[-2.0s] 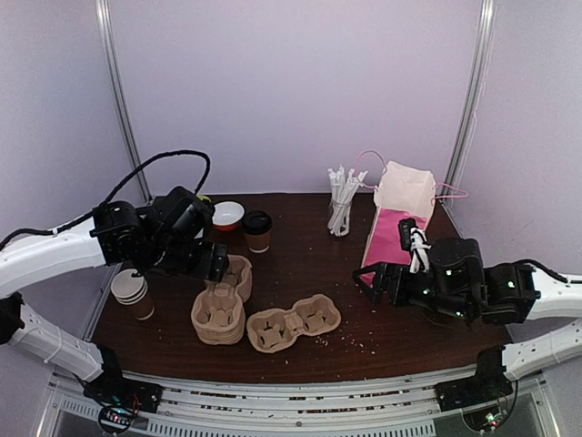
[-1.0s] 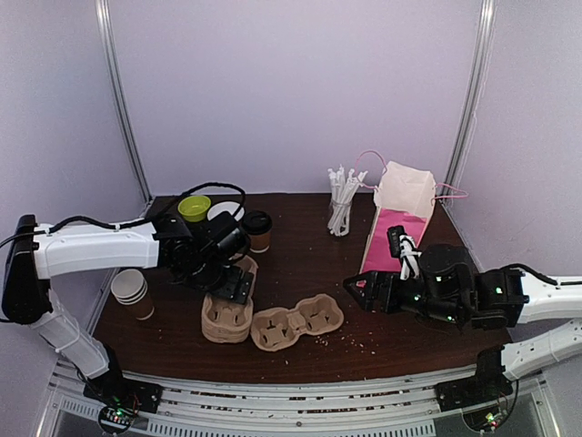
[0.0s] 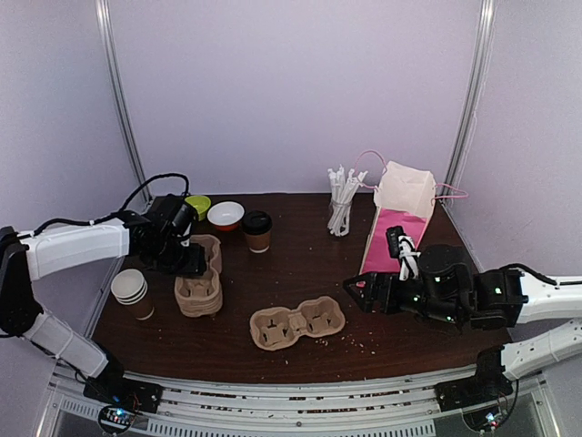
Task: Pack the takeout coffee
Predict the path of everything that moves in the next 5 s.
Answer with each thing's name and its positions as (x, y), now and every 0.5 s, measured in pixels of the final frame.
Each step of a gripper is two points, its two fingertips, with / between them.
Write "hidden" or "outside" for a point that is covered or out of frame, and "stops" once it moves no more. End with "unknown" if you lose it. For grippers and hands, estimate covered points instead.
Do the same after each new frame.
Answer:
stack of cardboard cup carriers: (199, 276) (179, 256) (166, 241) stops
pink and white paper bag: (397, 228) (397, 228) (397, 228) (397, 228) (397, 228) (397, 228) (396, 228) (401, 228) (380, 199) (306, 197) (231, 246)
robot's left gripper: (183, 268)/(203, 268) (157, 248)/(176, 244) (145, 236)/(169, 229) (142, 200)/(174, 191) (147, 181)/(180, 175) (176, 194)/(205, 189) (180, 198)/(207, 192) (179, 198)/(206, 193) (152, 184)/(183, 176) (107, 186)/(137, 172) (75, 196)/(103, 177)
robot's right gripper: (344, 285)/(374, 283) (347, 285)/(376, 284) (344, 289)/(373, 286) (332, 263)/(365, 259) (388, 144)/(429, 153) (428, 162)/(458, 172) (422, 183)/(440, 189) (429, 186)/(429, 186) (412, 136)/(412, 136) (335, 131)/(335, 132) (244, 194)/(244, 194)

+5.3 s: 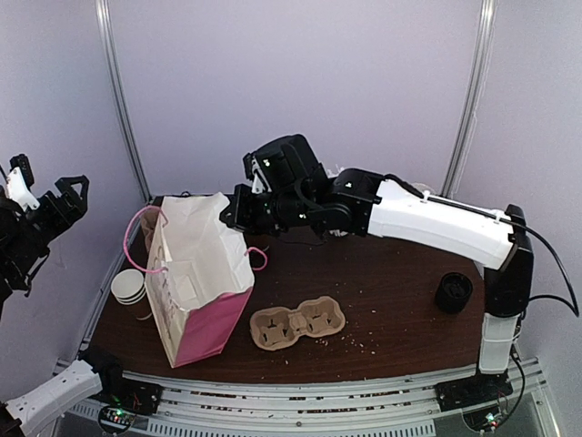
single cardboard cup carrier: (297, 323) (309, 322) (326, 320) (338, 318) (350, 316) (356, 315) stops
pink and white paper bag: (197, 278) (236, 278) (267, 272) (271, 270) (275, 267) (276, 266) (274, 267) (273, 267) (274, 257) (276, 253) (270, 250)
robot's left gripper: (61, 200)/(88, 179) (72, 208)/(100, 189) (107, 210)/(134, 195) (163, 204)/(186, 197) (222, 214)/(252, 219) (222, 235)/(251, 242) (220, 243)/(238, 247) (238, 244)/(241, 245) (239, 235)/(240, 235) (240, 232)/(240, 232) (228, 234)/(228, 235)
robot's right gripper: (225, 215)/(225, 215) (262, 245)/(262, 245) (317, 219)/(318, 219) (323, 223)/(323, 223) (315, 220)/(315, 221) (312, 220)/(312, 220) (308, 222)/(308, 222) (304, 223)/(305, 223) (296, 207)/(325, 217) (367, 202)/(394, 208) (351, 293)/(378, 289)

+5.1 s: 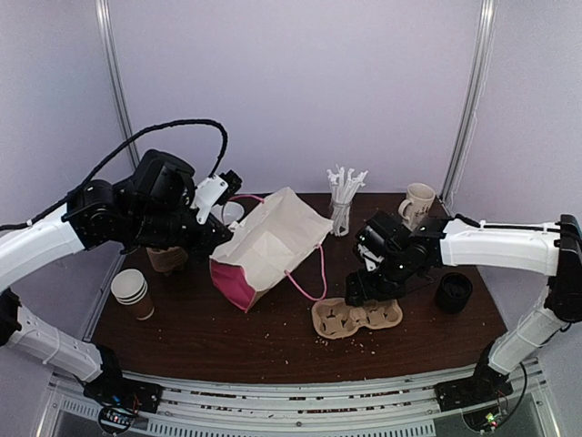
single cardboard cup carrier: (356, 315) (356, 315) (356, 315) (357, 314) (359, 300) (377, 262) (403, 202) (360, 193) (349, 196) (330, 230) (335, 243)
pink and white paper bag: (268, 249) (266, 248) (266, 248) (267, 249) (268, 249) (274, 249) (284, 253) (307, 252) (321, 266) stops
robot's left gripper: (229, 235)/(229, 235) (227, 232)/(228, 233) (228, 233)/(228, 233) (228, 235)/(229, 235) (230, 234)/(230, 234) (236, 236)/(236, 236) (253, 238)/(253, 238) (275, 229)/(275, 229) (291, 236)/(291, 236) (295, 242)/(296, 242) (299, 242)/(299, 243)
robot's right gripper: (347, 301)/(375, 297) (345, 312)/(369, 307) (345, 320)/(368, 314) (351, 324)/(367, 319) (352, 309)/(367, 305) (372, 270)/(386, 268) (400, 207)/(414, 206) (361, 200)/(375, 194) (353, 201)/(366, 194) (331, 241)/(343, 233) (333, 254)/(344, 248)

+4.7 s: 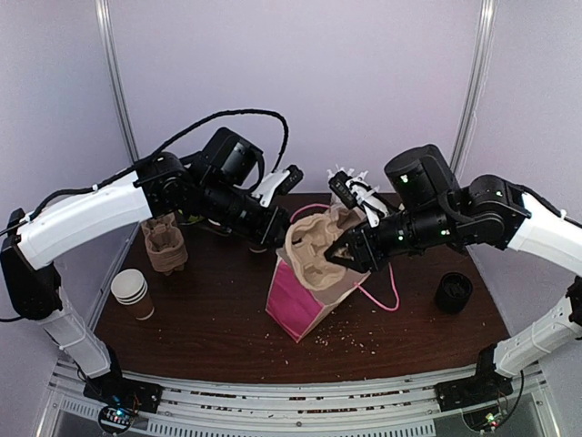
single cardboard cup carrier: (325, 246) (341, 241) (347, 245) (347, 249) (348, 247) (355, 240) (359, 238) (358, 240) (350, 253) (350, 257) (355, 256)
pink and white paper bag: (323, 272) (320, 269) (323, 270) (322, 268) (322, 267) (325, 263) (327, 264) (327, 266) (323, 271) (328, 275) (338, 280)
robot's left gripper: (297, 242)/(297, 242) (300, 244)/(300, 244) (300, 244)/(301, 244) (305, 244)/(305, 244) (309, 246)/(310, 247) (311, 244)/(312, 244) (314, 244)/(314, 245) (316, 244)/(316, 244) (319, 245)/(320, 245) (325, 242)/(326, 242) (328, 245)/(329, 245)
robot's right gripper: (327, 254)/(339, 246) (339, 251)/(350, 246) (347, 253)/(358, 247) (353, 258)/(363, 250) (351, 252)/(362, 245) (358, 242)/(369, 237) (362, 238)/(373, 234) (361, 243)/(372, 238) (354, 262)/(365, 254) (350, 250)/(360, 240) (349, 255)/(357, 244)

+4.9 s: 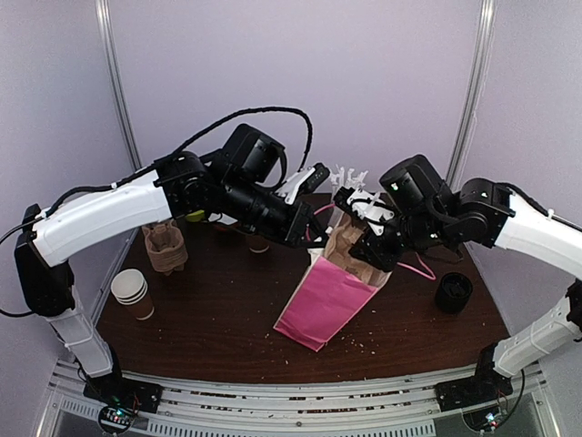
single cardboard cup carrier: (355, 254) (357, 273) (358, 279) (359, 280) (354, 284) (348, 287) (343, 289) hidden hidden hidden hidden
pink and white paper bag: (337, 280) (344, 283) (347, 283) (351, 283) (347, 283) (342, 283) (338, 283) (335, 281) stops
robot's left gripper: (328, 244)/(328, 244) (332, 248)/(332, 248) (332, 250)/(333, 250) (329, 248)/(329, 248) (326, 247)/(327, 248) (323, 246)/(324, 246) (319, 246)/(319, 247) (323, 244)/(323, 245) (321, 243)/(321, 243) (315, 246)/(315, 246) (311, 248)/(311, 248)
robot's right gripper: (350, 253)/(359, 242) (346, 282)/(353, 270) (350, 288)/(357, 276) (354, 290)/(361, 278) (351, 298)/(358, 286) (350, 302)/(357, 290) (345, 308)/(353, 297) (338, 312)/(346, 302) (330, 310)/(340, 300) (322, 312)/(332, 303) (317, 317)/(329, 307)

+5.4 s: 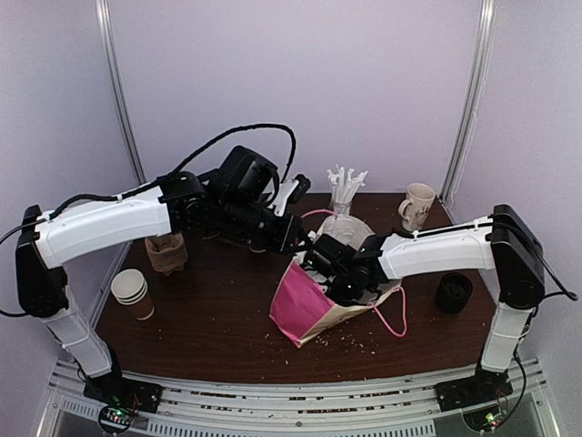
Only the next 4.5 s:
single cardboard cup carrier: hidden hidden hidden hidden hidden hidden hidden hidden (342, 310) (331, 298)
pink and white paper bag: (333, 280) (329, 277) (328, 277) (328, 278) (331, 274) (332, 269) (334, 266) (343, 270) (351, 287) (343, 279)
robot's left gripper: (310, 247)/(311, 247) (315, 240)/(315, 240) (307, 244)/(308, 244) (307, 242)/(308, 243) (314, 233)/(314, 233) (324, 243)/(324, 243) (333, 235)/(333, 235) (323, 242)/(324, 242) (319, 256)/(319, 256) (307, 248)/(308, 248)
robot's right gripper: (317, 317)/(329, 307) (313, 303)/(325, 295) (306, 308)/(319, 300) (300, 313)/(320, 302) (302, 315)/(333, 298) (310, 303)/(341, 285) (320, 300)/(352, 281) (331, 280)/(362, 261) (345, 237)/(374, 221) (389, 205)/(421, 198)

